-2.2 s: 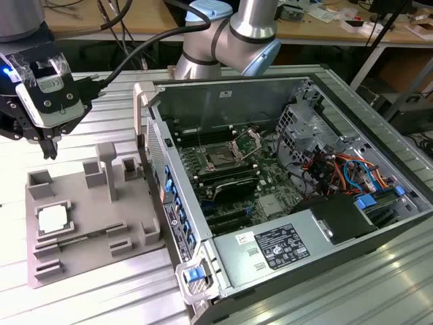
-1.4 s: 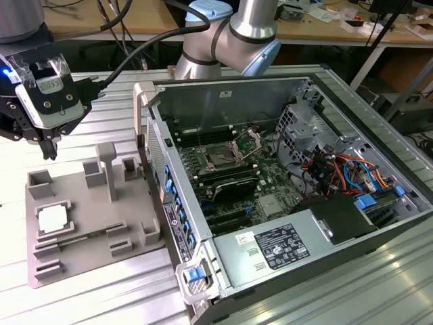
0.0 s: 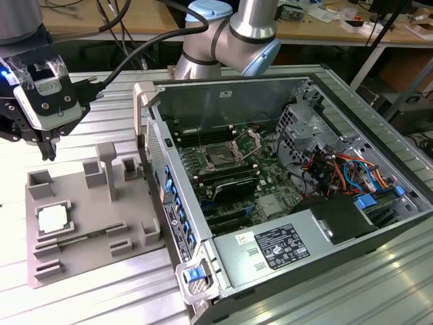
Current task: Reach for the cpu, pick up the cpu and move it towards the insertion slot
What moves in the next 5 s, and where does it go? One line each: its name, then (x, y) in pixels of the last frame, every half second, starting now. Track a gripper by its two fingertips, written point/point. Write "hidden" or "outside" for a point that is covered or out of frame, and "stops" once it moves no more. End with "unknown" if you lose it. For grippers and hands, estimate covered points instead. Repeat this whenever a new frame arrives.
gripper: (50, 152)/(50, 153) (50, 153)/(49, 153) (50, 154)/(49, 154) (50, 155)/(49, 155) (50, 156)/(49, 156) (50, 156)/(50, 156) (50, 157)/(50, 157) (50, 158)/(50, 158) stops

